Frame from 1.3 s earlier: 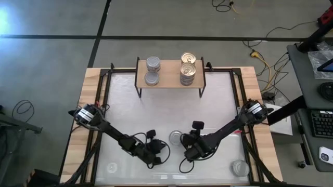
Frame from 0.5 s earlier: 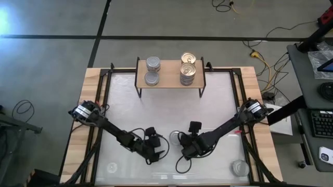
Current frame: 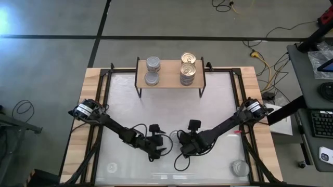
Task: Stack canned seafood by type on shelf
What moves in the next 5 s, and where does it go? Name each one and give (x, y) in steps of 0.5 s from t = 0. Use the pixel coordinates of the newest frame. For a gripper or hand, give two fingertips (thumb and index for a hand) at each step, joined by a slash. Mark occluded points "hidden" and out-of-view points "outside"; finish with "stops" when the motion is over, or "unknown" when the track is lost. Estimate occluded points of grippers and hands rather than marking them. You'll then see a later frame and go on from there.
short silver can: (176, 138) (176, 138) (176, 137) (176, 137) (176, 137) (174, 138) (172, 136) (166, 130) (160, 123) (155, 96) (153, 79)
robot's left gripper: (166, 133)/(167, 147) (171, 129)/(170, 143) (174, 130)/(173, 143) (175, 130)/(174, 144) (175, 132)/(174, 146) (178, 133)/(177, 147) (175, 131)/(175, 145) (175, 132)/(175, 144) (164, 122)/(163, 136) (154, 89)/(157, 103) (153, 73)/(155, 86)
robot's right gripper: (187, 138)/(188, 129) (184, 139)/(185, 130) (183, 137)/(185, 128) (182, 135)/(184, 127) (181, 136)/(183, 126) (182, 136)/(184, 127) (180, 136)/(182, 127) (182, 137)/(184, 127) (179, 138)/(180, 127) (161, 122)/(162, 112) (153, 101)/(154, 92)

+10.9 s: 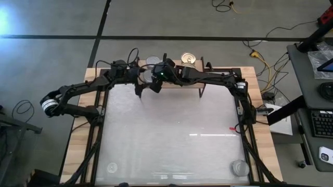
robot's left gripper: (149, 71)/(152, 83) (149, 71)/(152, 83) (148, 71)/(151, 83) (145, 69)/(149, 81) (144, 67)/(148, 80) (143, 65)/(147, 78) (143, 65)/(147, 78) (136, 57)/(143, 69) (138, 59)/(144, 70) (135, 59)/(141, 71) (133, 52)/(140, 64)
robot's right gripper: (154, 78)/(157, 72) (154, 78)/(158, 72) (154, 77)/(158, 72) (155, 77)/(159, 72) (155, 78)/(158, 72) (151, 77)/(155, 71) (150, 72)/(153, 66) (163, 74)/(166, 67) (165, 81)/(168, 74) stops

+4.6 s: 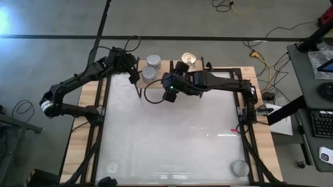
hand on the left: outside outside (116, 185)/(107, 177) (116, 185)/(107, 179) (116, 186)/(107, 181) (127, 179)/(119, 171) (128, 179)/(119, 170) (126, 178)/(117, 170) (124, 177)/(114, 169) (123, 178)/(113, 170) (120, 180)/(111, 173)
robot's left gripper: (135, 59)/(142, 71) (133, 53)/(140, 65) (137, 57)/(143, 68) (139, 57)/(146, 68) (138, 50)/(146, 62) (148, 47)/(155, 59) (145, 51)/(153, 61) (145, 52)/(153, 62) (143, 47)/(152, 56) (140, 48)/(149, 58) (139, 48)/(149, 58)
robot's right gripper: (166, 82)/(169, 75) (167, 83)/(170, 76) (168, 84)/(171, 77) (168, 84)/(171, 77) (168, 85)/(171, 78) (168, 86)/(171, 79) (171, 87)/(174, 80) (172, 88)/(174, 81) (171, 90)/(174, 83) stops

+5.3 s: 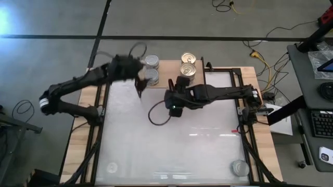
short silver can: (240, 168) (240, 168) (240, 168) (240, 168) (240, 168) hidden hidden hidden (198, 153) (191, 150) (184, 148)
robot's left gripper: (146, 63)/(152, 76) (156, 114)/(153, 131) (164, 126)/(161, 142) (172, 142)/(167, 158) (174, 143)/(170, 160) (174, 142)/(170, 158) (173, 141)/(171, 157) (171, 141)/(169, 156) (170, 139)/(169, 154) (170, 137)/(169, 153) (164, 142)/(164, 157)
robot's right gripper: (171, 97)/(172, 89) (182, 125)/(184, 118) (214, 145)/(217, 138) (240, 157)/(242, 150) (244, 166)/(247, 160) (244, 179)/(247, 173) (235, 173)/(236, 172) (201, 154)/(202, 153) (213, 165)/(213, 164) (208, 158)/(208, 156) (193, 148)/(193, 147)

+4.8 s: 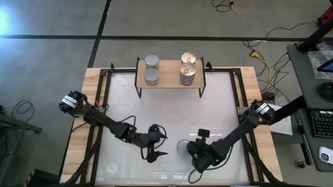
short silver can: (184, 148) (184, 147) (183, 146) (182, 145) (182, 144) (181, 144) (181, 144) (181, 144) (181, 144) (181, 144) (178, 145)
robot's left gripper: (168, 139)/(168, 154) (164, 139)/(164, 154) (170, 142)/(170, 156) (169, 146)/(168, 160) (171, 143)/(170, 157) (170, 143)/(168, 157) (170, 144)/(167, 157) (171, 143)/(168, 153) (173, 142)/(170, 156) (174, 138)/(172, 152) (178, 139)/(176, 153)
robot's right gripper: (194, 146)/(194, 145) (191, 157)/(192, 156) (195, 153)/(196, 150) (192, 154)/(194, 146) (189, 147)/(191, 138) (189, 146)/(191, 137) (189, 146)/(191, 138) (189, 146)/(191, 137) (189, 147)/(191, 139) (190, 147)/(192, 138) (185, 145)/(187, 135)

